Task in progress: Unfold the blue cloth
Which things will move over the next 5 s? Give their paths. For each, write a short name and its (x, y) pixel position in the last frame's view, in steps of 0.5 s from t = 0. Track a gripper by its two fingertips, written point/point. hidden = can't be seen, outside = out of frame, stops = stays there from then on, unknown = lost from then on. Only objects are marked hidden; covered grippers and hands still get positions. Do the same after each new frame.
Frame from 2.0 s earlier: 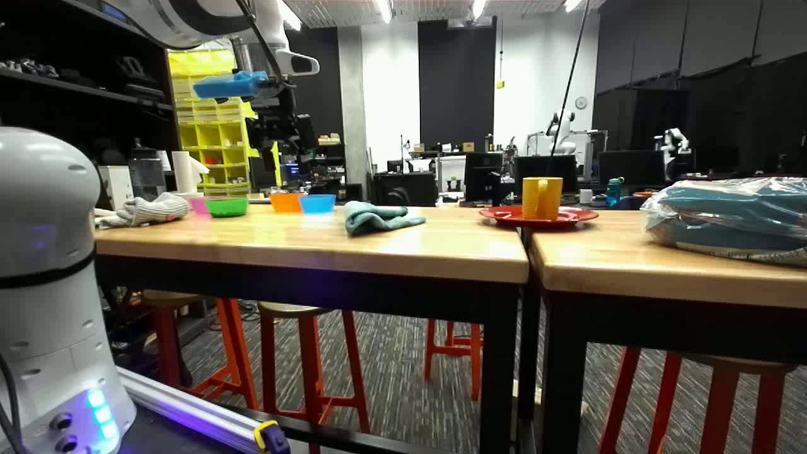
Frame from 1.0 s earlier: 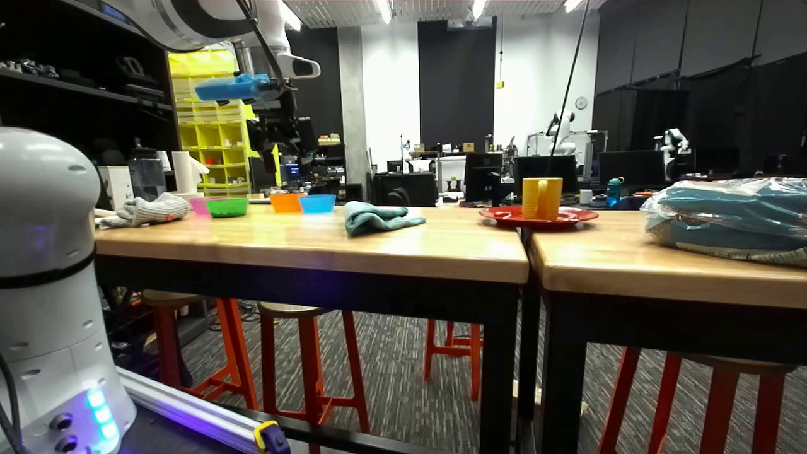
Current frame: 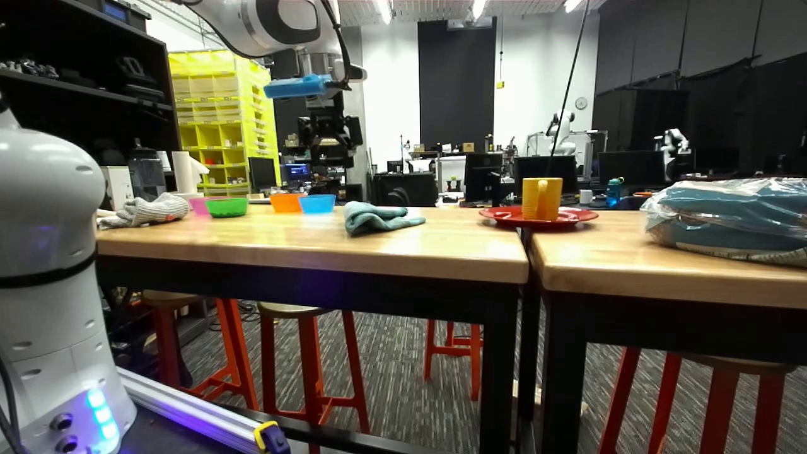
blue cloth: (377, 218) (377, 218) (377, 218) (377, 218) (377, 218) (377, 218) (377, 216) (380, 208) (382, 197) (375, 189) (370, 180)
gripper: (349, 170)/(318, 169) (373, 177)/(342, 176) (388, 190)/(357, 187) (401, 199)/(372, 196) (411, 212)/(386, 209) (408, 218)/(396, 217) (400, 206)/(399, 206) (398, 171)/(398, 171) (393, 134)/(392, 134) (374, 121)/(374, 121) (359, 99)/(359, 99)

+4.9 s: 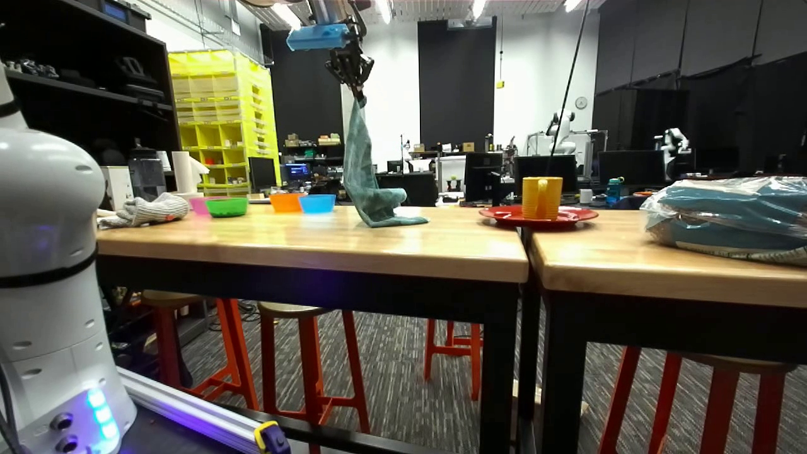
blue cloth: (369, 182) (373, 167) (377, 152) (382, 137) (405, 131) (421, 135) (426, 145) (396, 169) (366, 184) (359, 197) (353, 209)
gripper: (360, 102)/(360, 102) (358, 77)/(358, 77) (363, 52)/(363, 52) (378, 25)/(378, 25) (400, 22)/(400, 22) (422, 26)/(421, 26) (420, 43)/(419, 43) (383, 72)/(383, 72) (341, 103)/(340, 103) (307, 146)/(306, 146) (283, 184)/(269, 181)

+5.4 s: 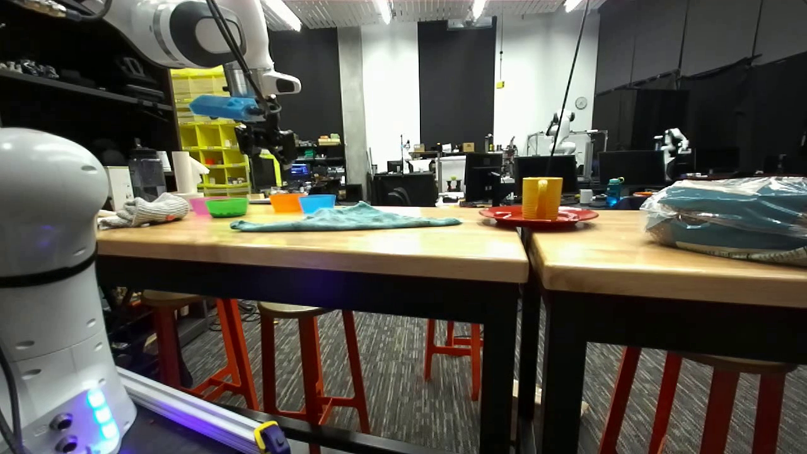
gripper: (287, 182)/(262, 176) (302, 168)/(275, 165) (321, 162)/(298, 167) (341, 177)/(322, 185) (357, 193)/(340, 200) (369, 206)/(357, 210) (369, 210)/(367, 211) (365, 203)/(365, 203) (365, 189)/(365, 189) (361, 180)/(361, 181) (348, 177)/(348, 177)

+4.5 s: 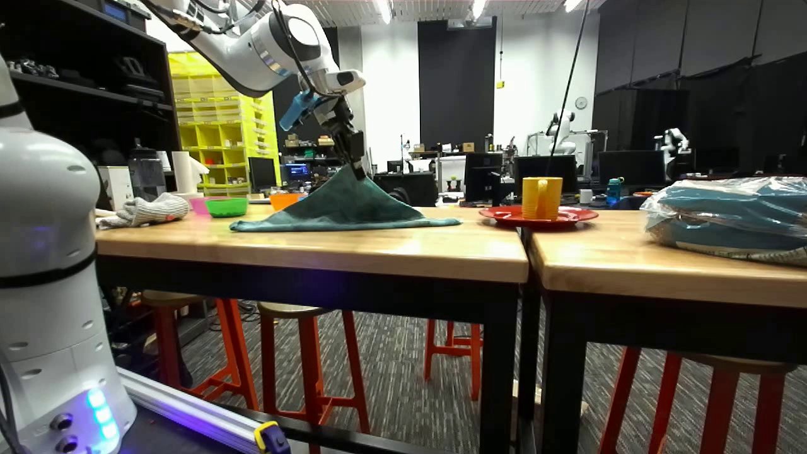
blue cloth: (345, 207) (342, 205) (339, 204) (336, 203) (334, 202) (331, 204) (330, 224) (330, 232) stops
gripper: (362, 181)/(362, 181) (349, 177)/(348, 178) (342, 173)/(341, 173) (338, 168)/(337, 168) (339, 166)/(339, 166) (333, 174)/(333, 174) (333, 182)/(329, 185) (346, 172)/(332, 180) (350, 171)/(335, 175) (353, 183)/(338, 185) (367, 189)/(340, 192)

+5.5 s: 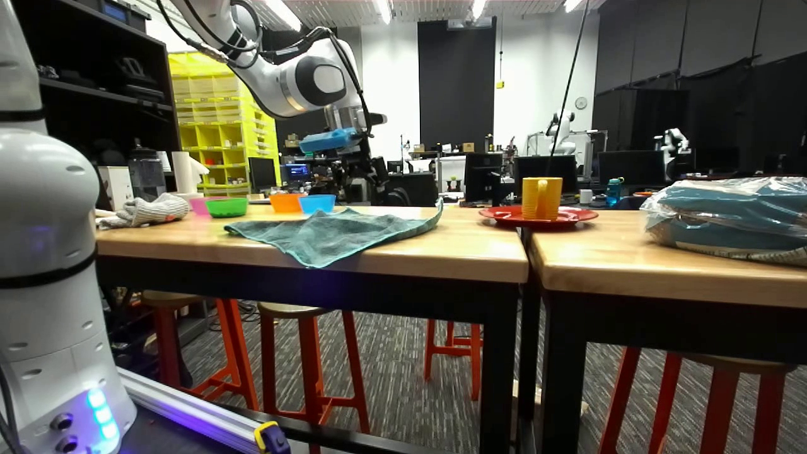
gripper: (379, 204)/(352, 204) (384, 217)/(357, 217) (387, 222)/(360, 220) (391, 223)/(365, 222) (391, 221)/(365, 220) (386, 217)/(361, 216) (385, 207)/(360, 206) (383, 192)/(357, 191) (383, 201)/(357, 199) (384, 217)/(358, 214) (389, 225)/(363, 222)

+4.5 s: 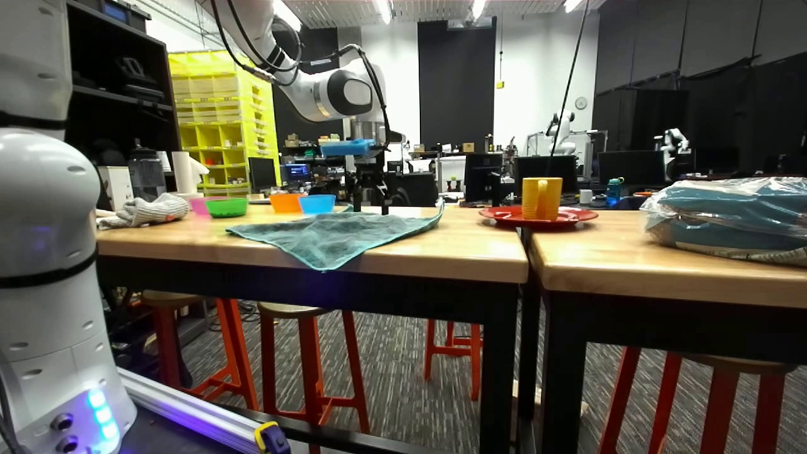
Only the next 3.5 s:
blue cloth: (332, 233) (336, 232) (342, 229) (349, 226) stops
gripper: (384, 216)/(358, 213) (389, 225)/(363, 222) (393, 223)/(368, 220) (393, 220)/(369, 218) (393, 219)/(368, 216) (385, 206)/(359, 203) (367, 199)/(340, 196) (348, 200)/(321, 196)

